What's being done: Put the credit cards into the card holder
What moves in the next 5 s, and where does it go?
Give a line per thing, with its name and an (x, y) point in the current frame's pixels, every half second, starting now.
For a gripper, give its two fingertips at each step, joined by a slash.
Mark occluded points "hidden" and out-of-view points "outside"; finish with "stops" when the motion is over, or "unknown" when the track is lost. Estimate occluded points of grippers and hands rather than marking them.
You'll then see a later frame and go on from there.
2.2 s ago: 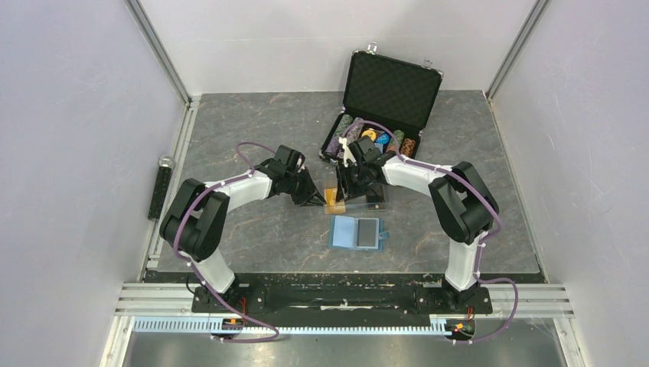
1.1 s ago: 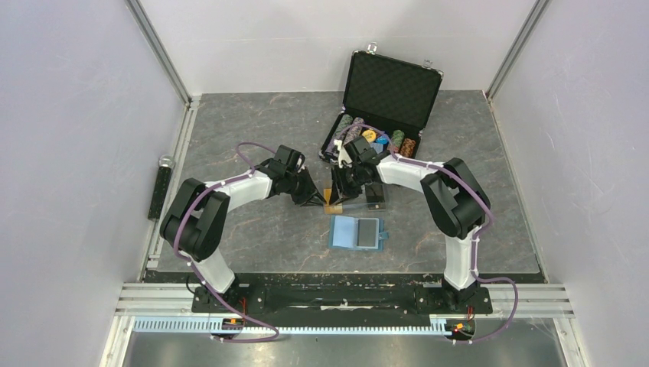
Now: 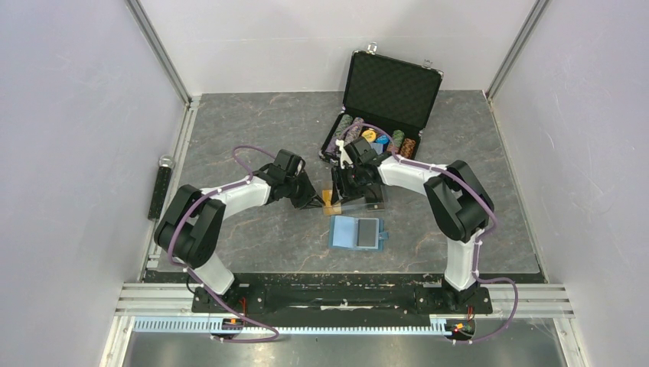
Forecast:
robot's right gripper: (334, 202)/(342, 201) (327, 203)/(333, 203) (334, 200)/(343, 200) (339, 207)/(346, 206) (333, 208)/(340, 208) (332, 203)/(337, 204) (333, 201)/(334, 201) (326, 199)/(328, 199) (325, 197)/(339, 199) (320, 197)/(333, 199) (324, 199)/(339, 200)

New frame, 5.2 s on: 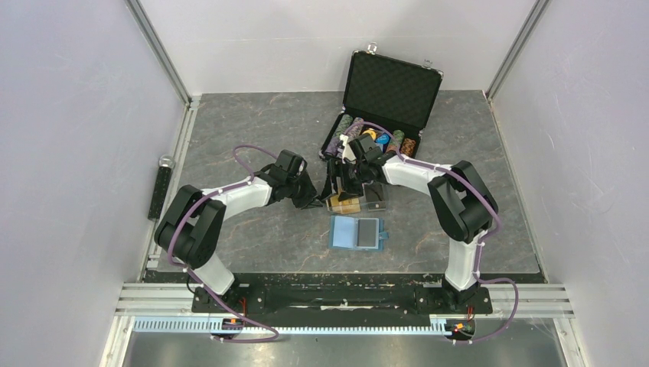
robot's left gripper: (325, 204)/(325, 204) (323, 203)/(323, 203) (323, 203)/(323, 203) (323, 204)/(323, 204) (323, 204)/(323, 204) (324, 205)/(324, 205) (323, 204)/(323, 204) (321, 197)/(322, 197) (311, 191)/(317, 189) (342, 188)/(349, 187) (349, 202)/(357, 201)
robot's right gripper: (322, 199)/(338, 200) (326, 201)/(338, 201) (331, 201)/(345, 200) (347, 191)/(361, 190) (341, 204)/(354, 202) (331, 206)/(343, 204) (349, 174)/(362, 174) (357, 173)/(370, 173) (370, 179)/(385, 177) (381, 193)/(390, 191) (368, 208)/(374, 208)

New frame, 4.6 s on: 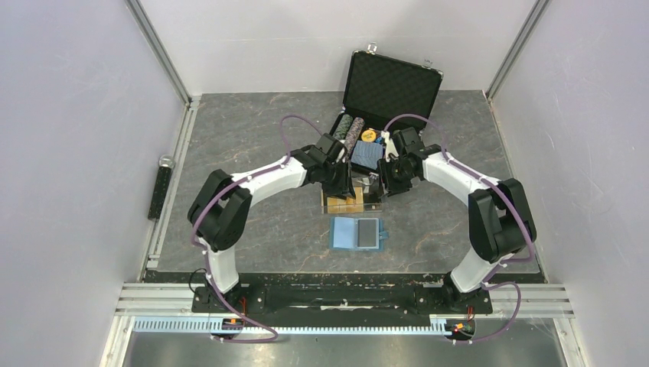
black credit card: (371, 194) (361, 199) stops
orange credit cards: (345, 199) (334, 203) stops
clear plastic card box: (352, 197) (342, 201) stops
robot's left gripper: (347, 197)/(354, 196) (349, 203)/(357, 202) (351, 205)/(355, 204) (349, 206)/(353, 206) (352, 206)/(352, 206) (355, 202)/(355, 202) (348, 210)/(352, 210) (350, 210)/(350, 210) (352, 207)/(352, 207) (352, 207)/(354, 207) (354, 204)/(359, 204)
robot's right gripper: (379, 195)/(386, 195) (365, 209)/(370, 210) stops

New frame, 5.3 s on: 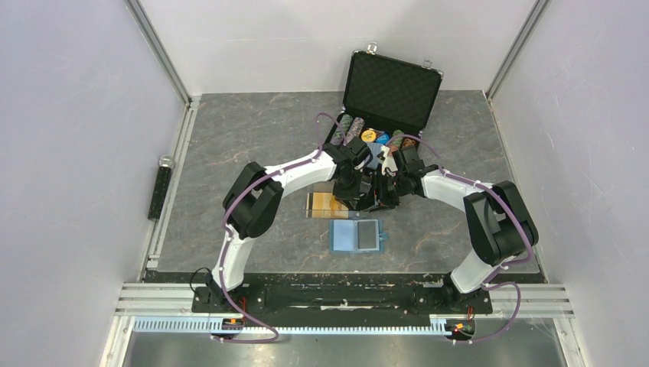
robot's left gripper: (350, 207)/(355, 207) (350, 208)/(351, 209) (355, 202)/(355, 202) (358, 202)/(361, 203) (329, 205)/(337, 205) (333, 200)/(341, 198) (335, 204)/(342, 202) (342, 203)/(348, 202) (342, 206)/(348, 205) (350, 205)/(355, 204) (352, 205)/(354, 204)
robot's right gripper: (362, 209)/(367, 210) (362, 209)/(367, 210) (362, 209)/(367, 210) (362, 209)/(367, 210) (362, 207)/(372, 208) (360, 186)/(362, 185) (358, 206)/(358, 206) (358, 204)/(358, 204) (365, 205)/(365, 205) stops

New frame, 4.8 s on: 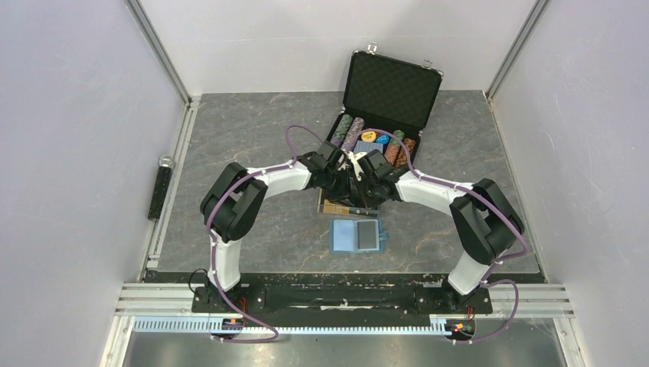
black credit card: (355, 199) (355, 199) (356, 197) (361, 193) (365, 189) (358, 177) (350, 164) (350, 156) (351, 167) (359, 197) (363, 225)
orange credit cards: (338, 201) (339, 201) (340, 201) (343, 200) (353, 201) stops
robot's left gripper: (351, 205)/(354, 205) (354, 204)/(356, 203) (361, 203)/(362, 203) (371, 198)/(372, 198) (372, 201)/(372, 201) (369, 196)/(369, 196) (345, 167)/(345, 167) (345, 163)/(345, 163) (343, 174)/(345, 172) (337, 211)/(340, 209) (327, 234)/(328, 233)
robot's right gripper: (366, 205)/(366, 205) (365, 205)/(365, 205) (365, 205)/(365, 205) (374, 195)/(374, 195) (375, 177)/(375, 177) (379, 173)/(380, 173) (365, 168)/(381, 166) (356, 168)/(358, 169) (357, 171)/(357, 171) (369, 211)/(369, 211) (368, 234)/(368, 234)

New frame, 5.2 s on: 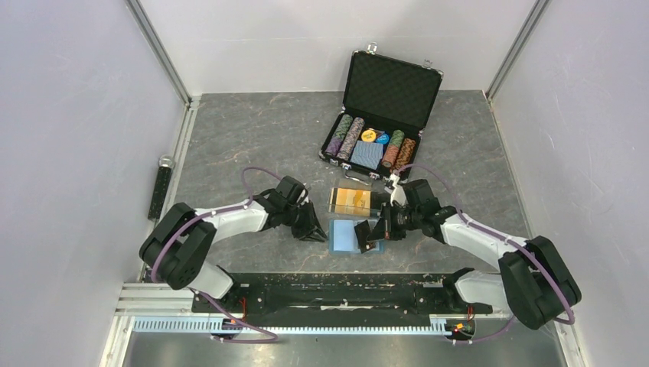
robot's left gripper: (325, 239)/(326, 238) (326, 244)/(327, 244) (329, 245)/(330, 244) (331, 245)/(331, 245) (332, 245)/(332, 245) (332, 245)/(332, 245) (332, 245)/(332, 245) (334, 246)/(334, 246) stops
robot's right gripper: (368, 239)/(368, 239) (365, 240)/(365, 240) (362, 239)/(362, 239) (367, 236)/(367, 236) (366, 238)/(366, 238) (362, 236)/(362, 236) (358, 235)/(358, 235) (362, 233)/(362, 233) (361, 232)/(361, 232) (355, 237)/(359, 238) (354, 232)/(373, 232)

